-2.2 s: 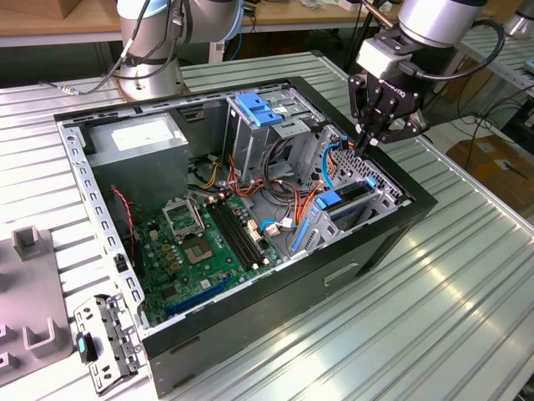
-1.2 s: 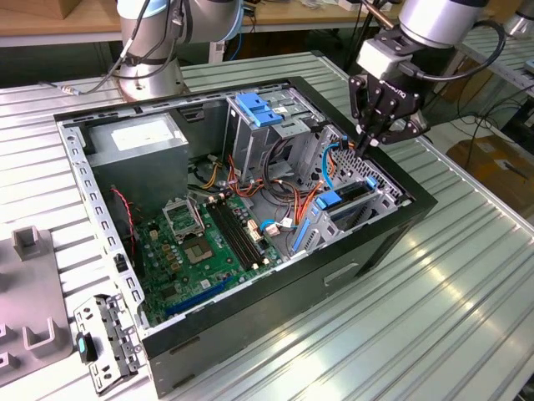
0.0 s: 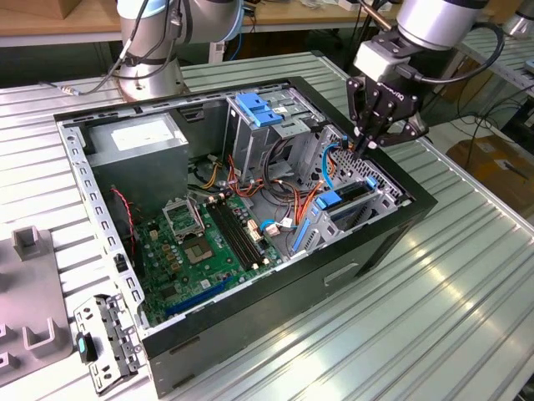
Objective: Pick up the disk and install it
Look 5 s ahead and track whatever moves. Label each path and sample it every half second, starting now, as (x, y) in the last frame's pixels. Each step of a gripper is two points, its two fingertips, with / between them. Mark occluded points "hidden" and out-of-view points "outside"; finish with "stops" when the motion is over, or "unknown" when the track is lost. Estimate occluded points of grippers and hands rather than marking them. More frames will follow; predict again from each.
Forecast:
black SATA power connector: (356, 155) (357, 158) (358, 161) (356, 166) (356, 170) (355, 174) (355, 176) stops
gripper: (360, 149)/(363, 152) (362, 152)/(365, 155) (363, 155)/(366, 158) (360, 160)/(363, 163) (359, 163)/(362, 166) (359, 167)/(362, 170) (358, 171)/(361, 175) stops

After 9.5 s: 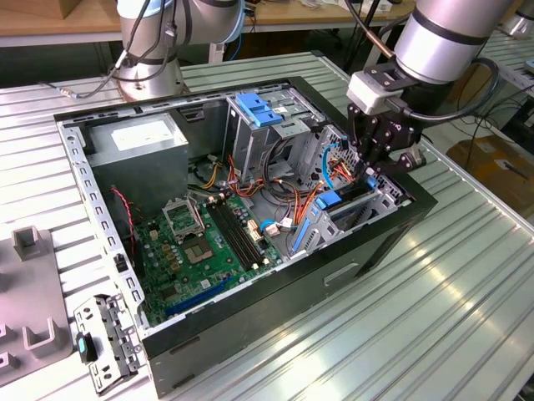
gripper: (358, 172)/(364, 179) (361, 175)/(361, 175) (361, 175)/(361, 175) (356, 177)/(356, 177) (357, 173)/(357, 173) (361, 164)/(362, 164) (359, 161)/(359, 161) (355, 159)/(355, 159) (350, 151)/(350, 152) (348, 145)/(348, 145) (347, 138)/(347, 138)

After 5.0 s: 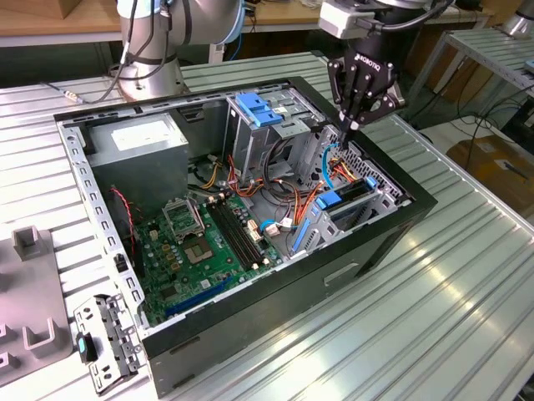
gripper: (347, 138)/(347, 138) (346, 135)/(347, 135) (344, 137)/(346, 139) (342, 135)/(348, 140) (342, 133)/(349, 137) (340, 135)/(346, 139) (339, 140)/(346, 144) (342, 143)/(346, 145) (346, 145)/(346, 146) (346, 148)/(355, 152) (350, 152)/(354, 154)

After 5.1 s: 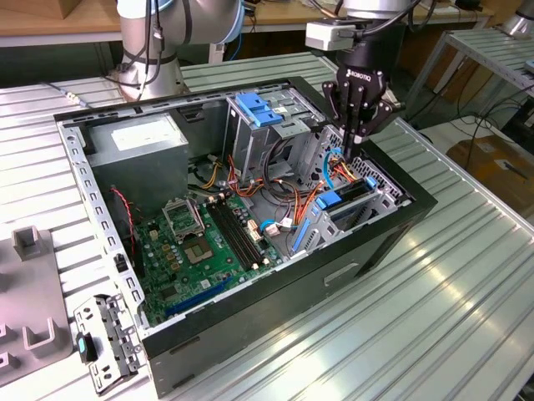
gripper: (350, 152)/(354, 154) (349, 154)/(352, 156) (346, 157)/(349, 159) (347, 161)/(350, 163) (350, 165)/(352, 167) (348, 167)/(351, 169) (348, 170)/(351, 172) (349, 172)/(352, 175) (351, 175)/(354, 178) stops

